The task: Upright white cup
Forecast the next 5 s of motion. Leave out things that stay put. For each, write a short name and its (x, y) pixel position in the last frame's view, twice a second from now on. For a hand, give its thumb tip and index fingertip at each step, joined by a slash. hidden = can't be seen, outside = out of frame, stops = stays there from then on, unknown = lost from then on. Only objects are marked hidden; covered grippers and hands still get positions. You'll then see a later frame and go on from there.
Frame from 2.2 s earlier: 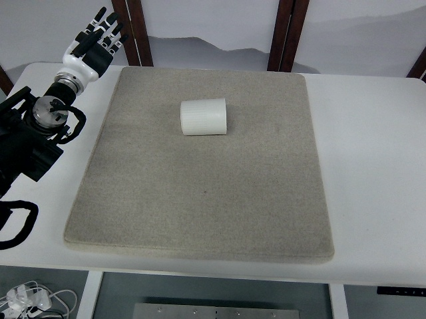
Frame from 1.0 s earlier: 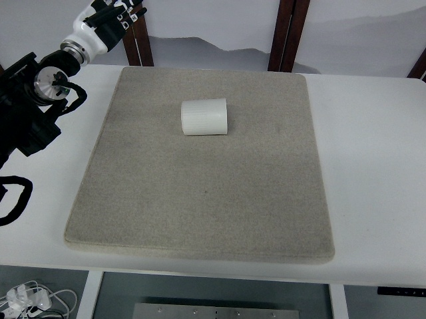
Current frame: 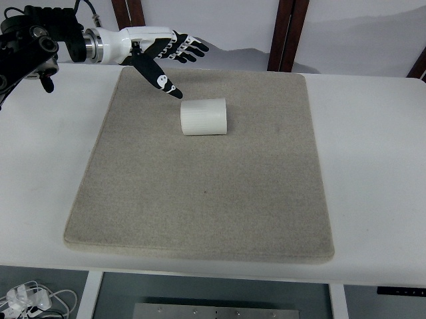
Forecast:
white cup: (204, 117) (204, 117) (204, 117) (203, 117) (202, 118) (202, 119) (208, 105) (210, 82) (206, 59) (189, 58) (183, 65)
black and white robot hand: (181, 97)/(208, 49) (191, 117)/(221, 74) (198, 128)/(228, 88) (202, 133)/(230, 95) (205, 136)/(232, 100) (205, 134)/(230, 101) (212, 118)/(233, 85) (213, 92)/(227, 54) (204, 65)/(210, 22) (187, 63)/(186, 21) (181, 70)/(179, 30)

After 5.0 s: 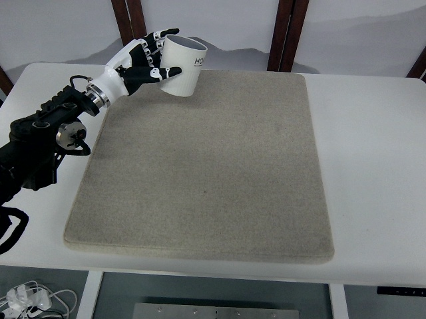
white cup: (182, 65) (186, 77) (188, 96) (188, 101) (186, 112) (179, 121) stops
black and white robot hand: (181, 70)/(179, 31) (185, 82)/(183, 42) (188, 100)/(187, 63) (187, 105)/(186, 69) (187, 107)/(182, 67) (186, 88)/(182, 45) (154, 47)/(145, 22) (115, 2)/(100, 0) (100, 18)/(113, 1) (96, 17)/(107, 3) (100, 25)/(112, 8)

